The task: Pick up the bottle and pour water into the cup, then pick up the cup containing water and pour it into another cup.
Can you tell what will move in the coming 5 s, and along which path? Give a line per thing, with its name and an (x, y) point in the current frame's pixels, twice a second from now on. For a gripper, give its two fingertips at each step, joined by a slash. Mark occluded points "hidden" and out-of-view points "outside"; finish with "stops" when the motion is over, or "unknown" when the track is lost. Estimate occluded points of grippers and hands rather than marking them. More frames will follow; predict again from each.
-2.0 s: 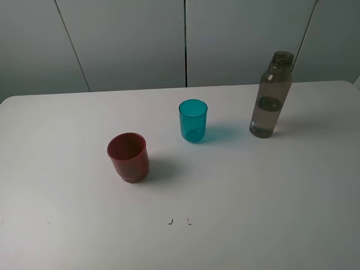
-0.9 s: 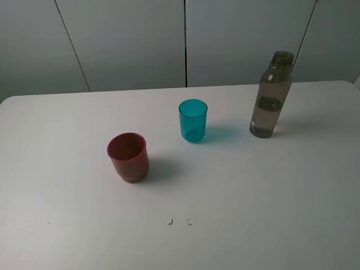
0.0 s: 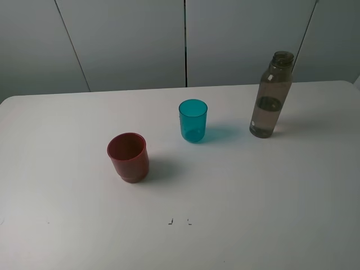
black robot gripper: outside outside outside outside (269, 123)/(293, 116) (260, 122)/(289, 118) (256, 114)/(286, 113) (251, 102)/(283, 103) (249, 99)/(283, 100) (251, 95)/(285, 97) (250, 96)/(284, 98)

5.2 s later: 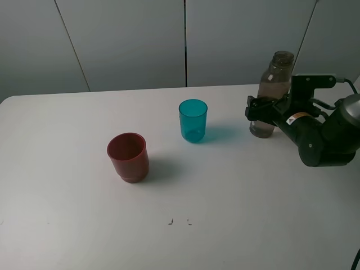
smoky transparent bottle: (272, 96) (273, 95) (273, 95) (266, 86) (256, 67) (245, 64) (233, 65) (227, 67) (225, 69) (224, 71) (224, 74)
black robot gripper: (249, 96)/(283, 98) (254, 94)/(284, 97) (253, 95)/(283, 97) (247, 88)/(277, 89) (237, 73)/(267, 71) (229, 73)/(255, 65) (220, 76)/(242, 61) (216, 80)/(233, 59) (216, 82)/(229, 59) (218, 85)/(225, 60) (219, 89)/(222, 63)

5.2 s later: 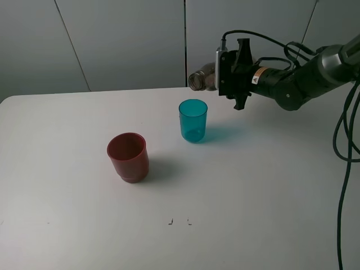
black robot gripper: (219, 90)/(221, 64) (221, 89)/(219, 64) (224, 89)/(216, 64) (225, 88)/(215, 64) (226, 88)/(215, 64) (226, 86)/(214, 62) (226, 84)/(214, 61) (227, 83)/(214, 61) (227, 83)/(214, 61) (226, 83)/(214, 60) (220, 84)/(218, 59)

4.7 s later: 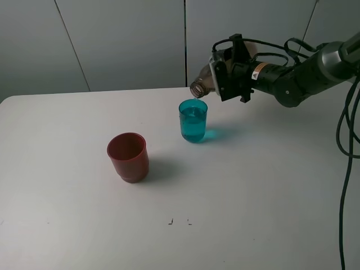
smoky transparent bottle: (224, 69) (226, 68) (242, 60) (251, 66) (259, 73) (264, 68) (264, 71) (264, 72) (265, 74) stops
black robot gripper: (224, 84)/(215, 60) (220, 82)/(225, 58) (227, 71)/(251, 58) (234, 74)/(260, 67) (241, 77)/(270, 77) (247, 72)/(275, 73) (247, 75)/(275, 76) (247, 76)/(275, 77) (245, 81)/(275, 80) (244, 90)/(277, 88) (249, 112)/(276, 106)

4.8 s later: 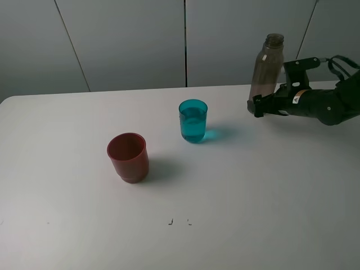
black robot gripper: (248, 101)/(277, 96) (251, 136)/(274, 125) (221, 149)/(245, 131) (208, 147)/(232, 128) (201, 133)/(225, 113) (187, 133)/(210, 112) (182, 133)/(205, 112) (179, 132)/(202, 111) (174, 130)/(198, 110) (171, 128)/(195, 109) (173, 126)/(195, 109)

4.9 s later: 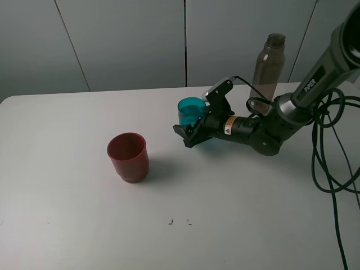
teal transparent cup: (192, 118) (191, 117) (181, 107) (170, 97) (158, 92) (151, 96) (145, 99) (142, 101) (141, 103) (141, 102) (140, 97)
black robot gripper: (173, 127)/(195, 109) (174, 125)/(194, 108) (164, 116)/(185, 99) (153, 108)/(175, 90) (142, 103)/(163, 85) (138, 111)/(155, 88) (134, 115)/(148, 90) (131, 118)/(144, 90) (133, 120)/(138, 89) (137, 117)/(134, 84) (139, 111)/(132, 77)

